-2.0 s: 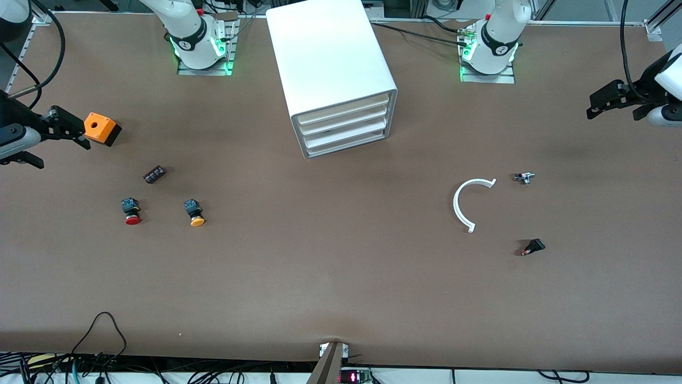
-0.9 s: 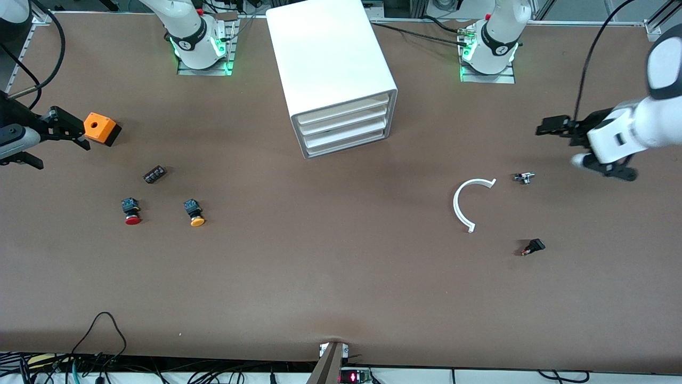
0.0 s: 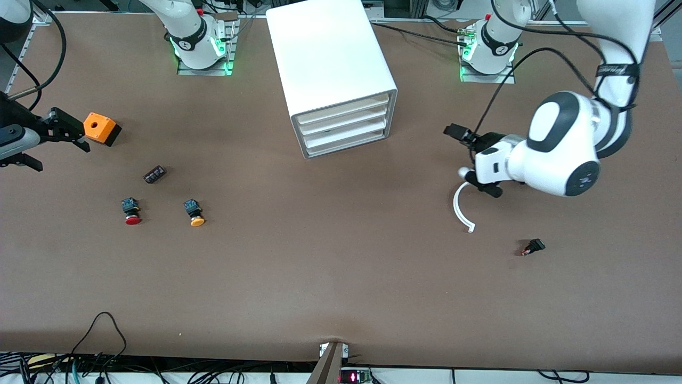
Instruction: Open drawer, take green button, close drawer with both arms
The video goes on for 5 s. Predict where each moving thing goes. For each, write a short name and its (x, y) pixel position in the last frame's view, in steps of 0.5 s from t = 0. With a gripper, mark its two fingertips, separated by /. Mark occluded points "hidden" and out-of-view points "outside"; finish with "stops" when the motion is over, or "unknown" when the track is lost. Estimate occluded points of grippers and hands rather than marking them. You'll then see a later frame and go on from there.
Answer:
white drawer: (344, 124) (344, 124) (344, 124) (344, 124) (344, 124) (344, 124) (344, 124) (344, 124) (344, 128) (346, 135) (348, 143)
green push button: hidden hidden hidden hidden hidden hidden hidden hidden (328, 131) (330, 139) (335, 149)
robot's left gripper: (446, 130)/(468, 144) (412, 138)/(432, 151) (374, 140)/(392, 151) (359, 140)/(373, 154) (356, 138)/(365, 153) (347, 130)/(353, 142) (340, 126)/(344, 134) (339, 129)/(340, 130) (342, 133)/(343, 135) (346, 149)/(347, 150) (349, 160)/(349, 161)
robot's right gripper: (43, 167)/(87, 150) (44, 167)/(87, 150) (44, 167)/(87, 150) (44, 167)/(87, 150) (44, 167)/(87, 150) (44, 167)/(87, 150) (44, 167)/(87, 150) (44, 167)/(87, 150) (43, 168)/(87, 150) (44, 168)/(87, 151) (54, 181)/(96, 164)

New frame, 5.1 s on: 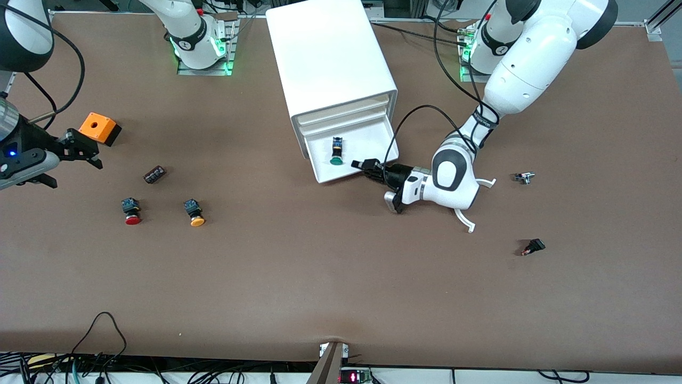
white drawer: (348, 145) (349, 147) (353, 155) stops
green push button: (337, 151) (338, 154) (341, 164) (342, 169) (342, 169) (342, 169) (342, 169) (342, 169) (342, 169) (342, 169) hidden
robot's left gripper: (352, 165)/(352, 166) (353, 168)/(354, 169) (362, 189)/(371, 196) (404, 182)/(417, 195) (466, 172)/(487, 188) (525, 157)/(554, 174) (578, 147)/(618, 162) (597, 129)/(642, 133) (595, 124)/(640, 125) (582, 134)/(624, 134) (570, 142)/(610, 142)
robot's right gripper: (57, 183)/(99, 166) (74, 177)/(112, 159) (112, 172)/(147, 152) (156, 168)/(190, 150) (221, 168)/(255, 155) (292, 170)/(324, 166) (327, 166)/(356, 166) (332, 169)/(350, 169) (335, 170)/(347, 170) (336, 171)/(346, 171) (311, 171)/(322, 170)

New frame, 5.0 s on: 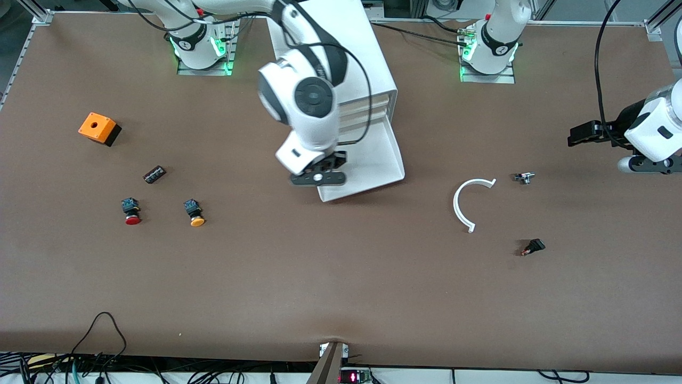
white drawer: (354, 158) (354, 158) (354, 158) (354, 158) (354, 158) (354, 157) (351, 150) (347, 138) (345, 127) stops
green push button: hidden hidden (184, 191) (170, 173) (180, 175) stops
robot's left gripper: (570, 142)/(610, 142) (506, 155)/(543, 161) (431, 180)/(464, 176) (378, 198)/(406, 188) (367, 208)/(394, 198) (359, 199)/(385, 189) (355, 184)/(380, 175) (347, 167)/(372, 158) (334, 146)/(360, 140) (334, 143)/(360, 137) (358, 179)/(385, 172)
robot's right gripper: (312, 170)/(323, 170) (225, 192)/(237, 189) (177, 186)/(188, 183) (164, 170)/(173, 166) (163, 172)/(178, 167) (138, 181)/(168, 169) (99, 170)/(136, 156) (68, 156)/(108, 143) (53, 155)/(93, 142) (38, 153)/(82, 141) (33, 155)/(78, 143)

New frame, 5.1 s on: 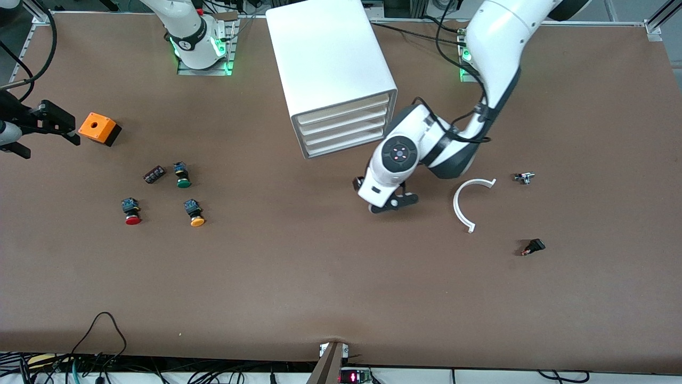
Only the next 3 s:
robot's left gripper: (363, 185)/(391, 177) (393, 200)/(424, 195) (466, 192)/(503, 193) (538, 174)/(579, 177) (579, 151)/(622, 153) (586, 129)/(631, 131) (585, 118)/(627, 120)
robot's right gripper: (32, 155)/(77, 143) (37, 154)/(81, 145) (56, 152)/(100, 143) stops

